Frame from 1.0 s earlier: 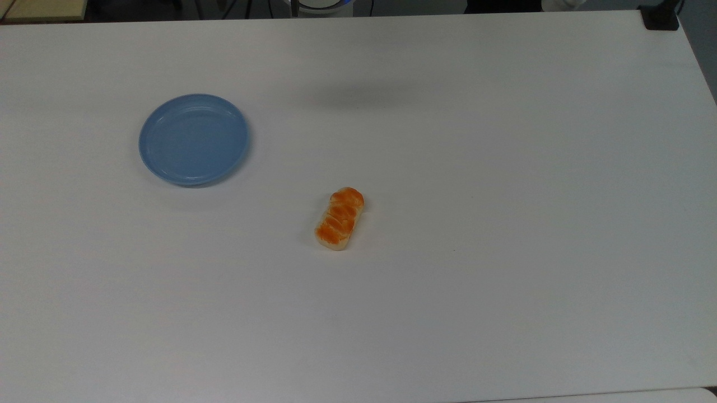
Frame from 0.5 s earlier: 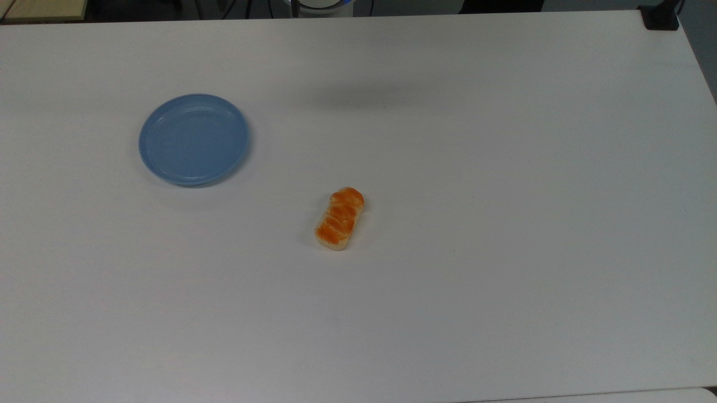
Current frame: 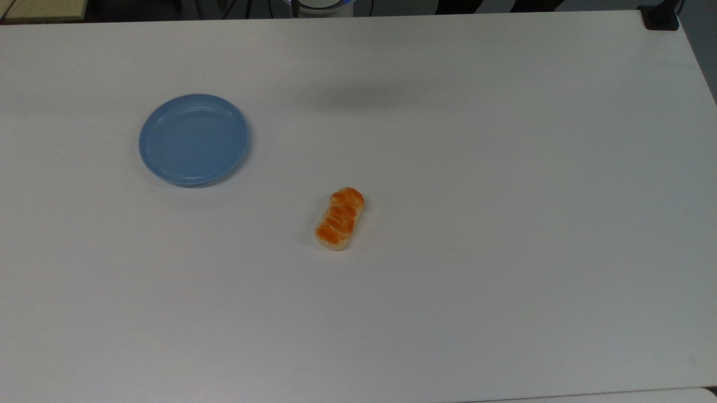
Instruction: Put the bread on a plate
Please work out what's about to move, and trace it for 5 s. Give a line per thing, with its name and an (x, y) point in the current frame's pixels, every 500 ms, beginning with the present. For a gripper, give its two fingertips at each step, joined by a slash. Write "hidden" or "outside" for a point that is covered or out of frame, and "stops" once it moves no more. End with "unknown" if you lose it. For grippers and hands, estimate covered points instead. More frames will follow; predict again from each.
black two-finger gripper: (217, 3)/(295, 17) (217, 3)/(295, 17) (217, 3)/(295, 17) (217, 3)/(295, 17) (221, 10)/(295, 23) (229, 43)/(298, 59) (279, 116)/(341, 134) (310, 168)/(363, 188) (308, 189)/(361, 208) (305, 204)/(355, 225) (319, 216)/(349, 229)

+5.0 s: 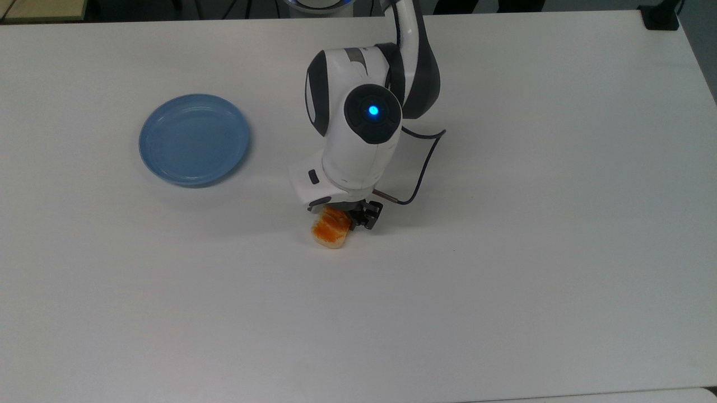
orange-topped bread loaf: (337, 217) (317, 208) (247, 124) (189, 75) (178, 108) (186, 128) (188, 132) stops
black two-finger gripper: (320, 216)/(351, 229) (303, 203)/(329, 219) (232, 117)/(263, 135) (176, 65)/(209, 85) (165, 99)/(196, 118) (173, 119)/(202, 138) (166, 120)/(208, 140) (150, 85)/(203, 108) (192, 23)/(260, 43) (226, 33)/(300, 43) (212, 34)/(287, 39)

